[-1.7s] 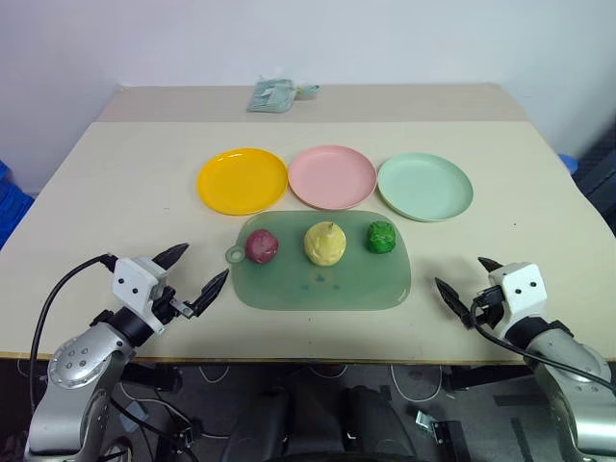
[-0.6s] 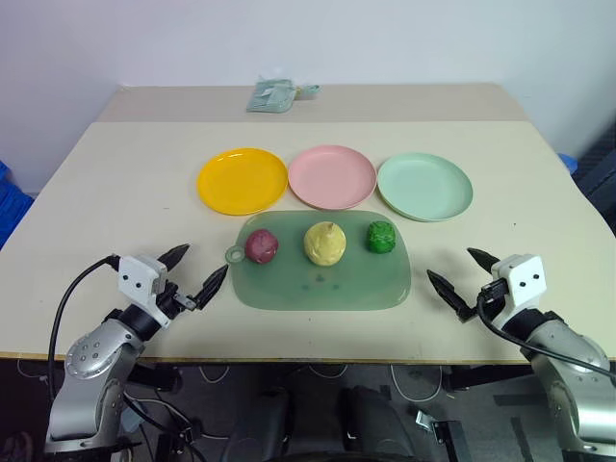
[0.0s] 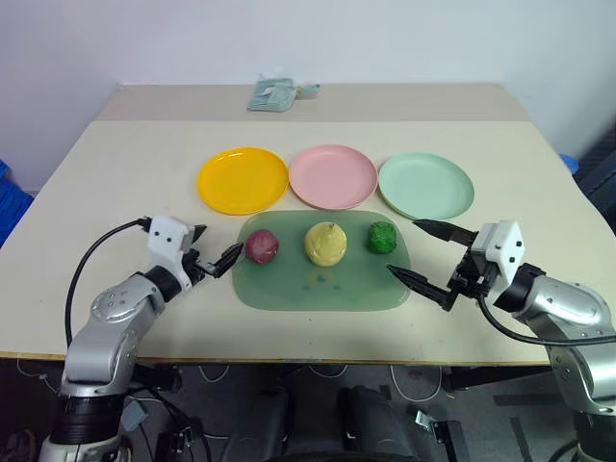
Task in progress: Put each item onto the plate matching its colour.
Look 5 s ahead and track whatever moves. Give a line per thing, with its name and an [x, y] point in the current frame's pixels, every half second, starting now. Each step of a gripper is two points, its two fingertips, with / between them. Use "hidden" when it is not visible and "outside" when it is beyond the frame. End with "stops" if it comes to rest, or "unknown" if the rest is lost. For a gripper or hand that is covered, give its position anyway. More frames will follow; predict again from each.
purple-red round fruit: [262, 245] [272, 212] [283, 179] [299, 154] [318, 164] [308, 168] [304, 169] [307, 169] stops
yellow pear: [325, 244] [328, 243] [332, 243] [334, 243] [334, 243] [331, 241] [327, 240] [329, 240] [339, 237] [344, 233] [347, 229]
left gripper: [207, 225]/[244, 243] [234, 196]/[264, 211] [261, 167]/[284, 179] [291, 146]/[308, 156] [314, 143]/[344, 152] [293, 142]/[333, 157] [257, 181]/[288, 211] [246, 221]/[275, 260] [286, 206]/[314, 242] [319, 200]/[344, 232] [338, 199]/[360, 226]
right gripper: [386, 266]/[412, 221] [382, 236]/[413, 193] [378, 207]/[413, 164] [378, 183]/[417, 140] [388, 182]/[428, 142] [375, 201]/[414, 165] [347, 227]/[380, 194] [331, 236]/[362, 206] [363, 231]/[398, 197] [380, 227]/[419, 192] [391, 226]/[433, 192]

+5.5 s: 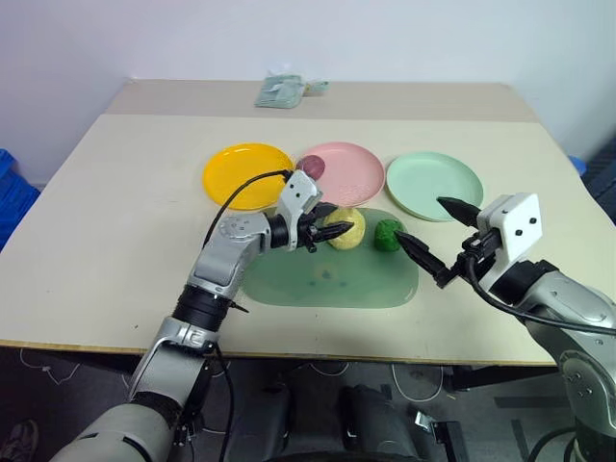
purple-red round fruit: [311, 168] [312, 168] [315, 168] [312, 168] [312, 168] [312, 168] [312, 168] [311, 168] [308, 168] [301, 168] [297, 168]
yellow pear: [345, 228] [280, 197] [192, 167] [250, 146] [274, 158] [278, 164] [278, 165] [277, 165] [274, 165] [267, 165] [263, 166]
green vegetable: [389, 236] [390, 236] [392, 236] [390, 235] [390, 235] [390, 235] [390, 235] [389, 234] [398, 205] [418, 169] [431, 180]
left gripper: [340, 207]/[354, 224] [270, 181]/[288, 191] [178, 156]/[201, 157] [236, 136]/[258, 137] [254, 144]/[292, 147] [240, 166]/[277, 177] [236, 200]/[266, 225] [234, 223]/[259, 258] [229, 224]/[255, 259] [223, 220]/[254, 253] [214, 208]/[252, 233]
right gripper: [394, 231]/[436, 198] [371, 222]/[408, 188] [354, 212]/[387, 177] [372, 213]/[407, 178] [388, 216]/[426, 183] [378, 218]/[414, 185] [367, 231]/[400, 202] [364, 242]/[393, 219] [379, 213]/[404, 198] [401, 174]/[426, 161] [408, 181]/[444, 168]

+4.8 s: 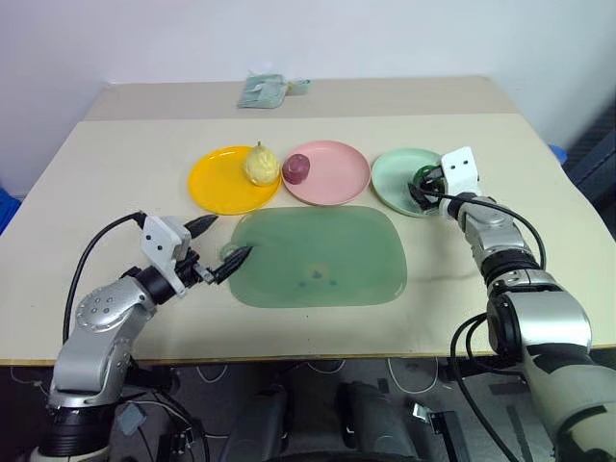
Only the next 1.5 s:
left gripper: [218, 216]/[253, 246] [211, 214]/[249, 237] [205, 223]/[243, 243] [205, 228]/[244, 246]
right gripper: [408, 184]/[435, 168] [409, 202]/[447, 188] [410, 237]/[451, 222] [409, 253]/[452, 237]

